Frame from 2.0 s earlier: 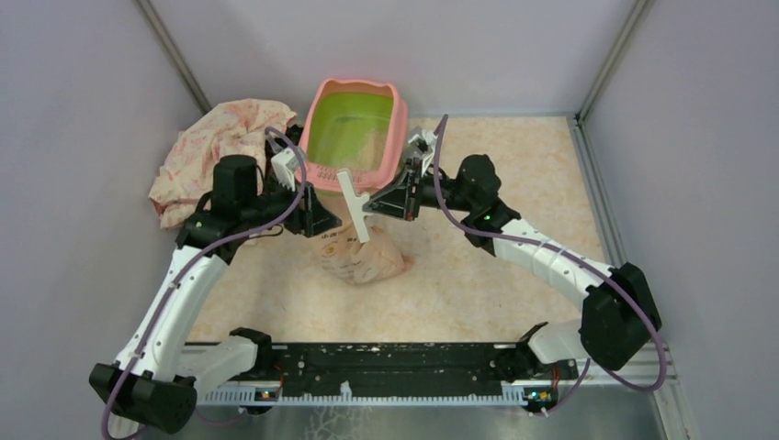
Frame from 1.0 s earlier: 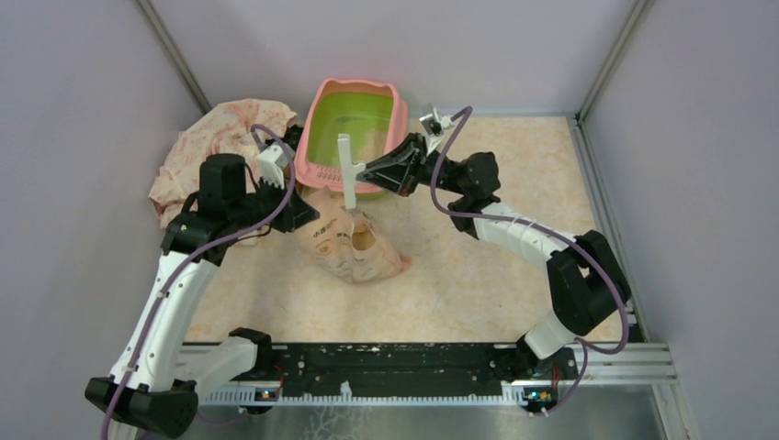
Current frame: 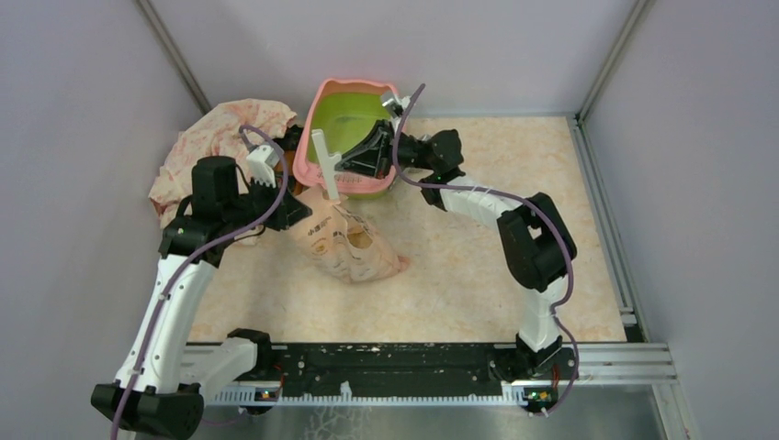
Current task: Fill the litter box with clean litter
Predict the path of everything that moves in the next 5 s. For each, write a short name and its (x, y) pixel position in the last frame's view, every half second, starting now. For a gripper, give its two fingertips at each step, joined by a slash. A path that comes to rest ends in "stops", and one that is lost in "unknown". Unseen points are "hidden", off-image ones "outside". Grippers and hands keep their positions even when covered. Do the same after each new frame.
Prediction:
white bag clip: (326, 164) (325, 165) (325, 169) (322, 172) (321, 180) (320, 194) (321, 207) (330, 212) (333, 215) (326, 218) (336, 215)
robot's left gripper: (310, 209)/(310, 209) (310, 209)/(310, 209) (310, 209)/(310, 209) (310, 209)/(310, 209) (310, 208)/(310, 208) (296, 210)/(296, 210) (290, 210)/(290, 210) stops
robot's right gripper: (334, 164)/(334, 163) (332, 165)/(332, 164) (331, 169)/(331, 169) (329, 171)/(329, 171) (324, 180)/(324, 180) (332, 187)/(332, 186) (327, 210)/(327, 209) (339, 207)/(340, 206) (350, 216)/(351, 214) (335, 217)/(336, 216) (339, 215)/(339, 213)

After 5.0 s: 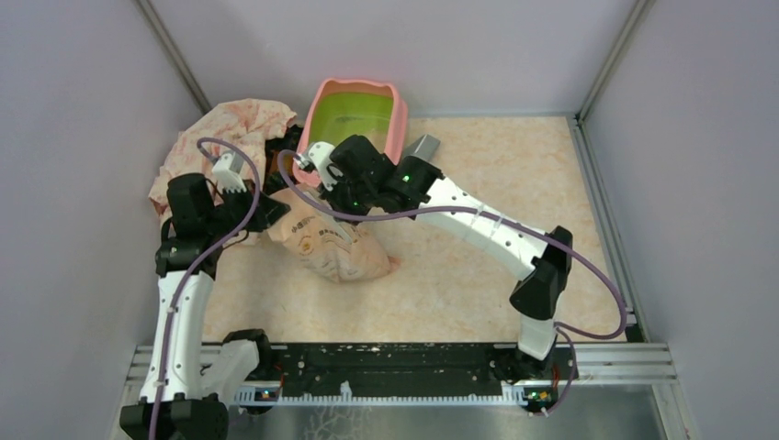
robot's right gripper: (339, 215)/(339, 213) (344, 219)/(345, 218) (342, 220)/(343, 218) (341, 222)/(342, 220) (343, 221)/(344, 219) (343, 222)/(344, 220) (346, 224)/(356, 209) (359, 232)/(376, 214) (372, 264)/(385, 244) (354, 252)/(360, 240) (371, 231)/(371, 231)

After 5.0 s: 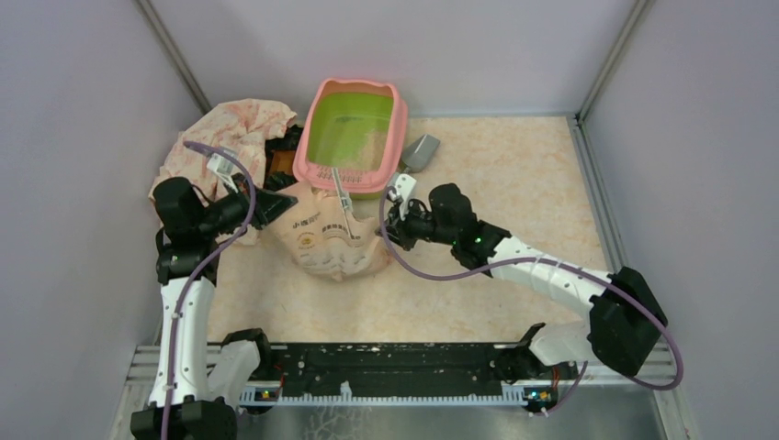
peach litter bag: (330, 232) (337, 240) (336, 241) (336, 242) (335, 240) (335, 236) (338, 235) (342, 235) (350, 242) (361, 253) (360, 256)
white bag clip: (343, 202) (350, 211) (351, 214) (350, 212) (350, 203) (354, 198) (354, 196) (356, 195) (365, 203) (377, 217) (377, 222)
robot's left gripper: (295, 197)/(295, 197) (306, 204)/(306, 204) (302, 204)/(302, 204) (298, 205)/(298, 205) (296, 207)/(297, 207) (288, 210)/(301, 213) (296, 227)/(308, 228) (325, 230)/(330, 231) (324, 235)/(324, 235) (339, 252)/(339, 252) (340, 255)/(340, 255)
robot's right gripper: (376, 229)/(376, 228) (395, 216)/(395, 216) (379, 244)/(387, 221) (360, 251)/(362, 228) (352, 238)/(352, 237) (361, 227)/(361, 226) (362, 227)/(362, 227) (365, 225)/(365, 224) (384, 233)/(384, 232) (402, 247)/(402, 245) (401, 235)/(404, 227)

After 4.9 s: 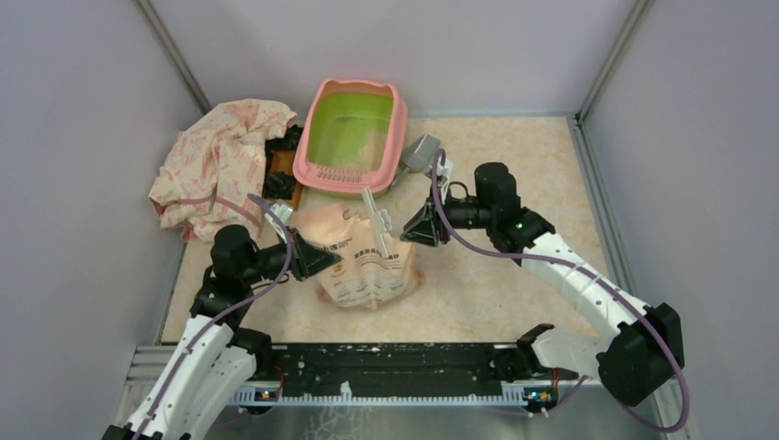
robot's right gripper: (401, 234)/(404, 227) (393, 217)/(399, 206) (377, 220)/(389, 203) (371, 216)/(380, 202) (370, 218)/(374, 211) (369, 218)/(371, 212) (372, 220)/(375, 215) (375, 222)/(378, 217) (373, 226)/(378, 216) (372, 234)/(380, 219) (378, 218)/(387, 207)

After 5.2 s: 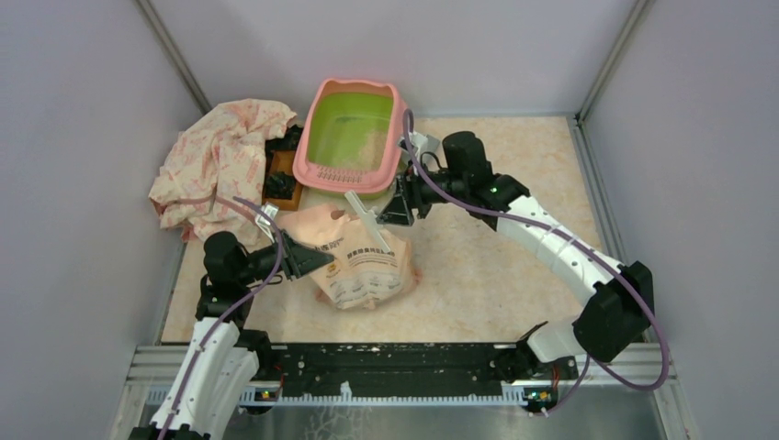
white bag clip: (369, 221) (369, 221) (369, 221) (369, 221) (369, 222) (369, 224) (370, 229) (372, 233) (374, 235) (377, 238) (380, 241)
robot's right gripper: (377, 219)/(385, 208) (371, 222)/(375, 215) (371, 225)/(377, 217) (369, 218)/(374, 212) (368, 221)/(372, 217) (371, 217)/(372, 216) (373, 225)/(373, 224) (374, 228)/(375, 226) (377, 230)/(378, 228) (381, 233)/(382, 232) (385, 237)/(386, 235)

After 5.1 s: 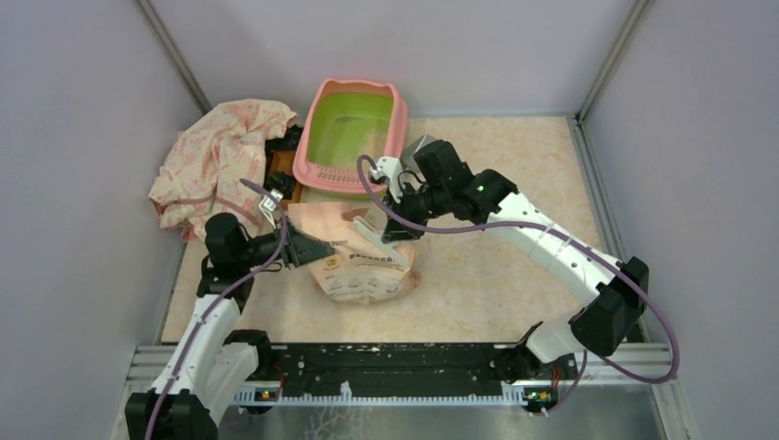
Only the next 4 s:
robot's left gripper: (333, 248)/(333, 248) (332, 241)/(332, 241) (329, 236)/(329, 236) stops
robot's right gripper: (385, 237)/(385, 236) (383, 240)/(384, 238) (380, 239)/(380, 237) (379, 237)/(380, 235) (379, 239)/(382, 234) (376, 241)/(391, 216) (400, 259)/(420, 237) (376, 274)/(392, 248) (381, 266)/(383, 264)

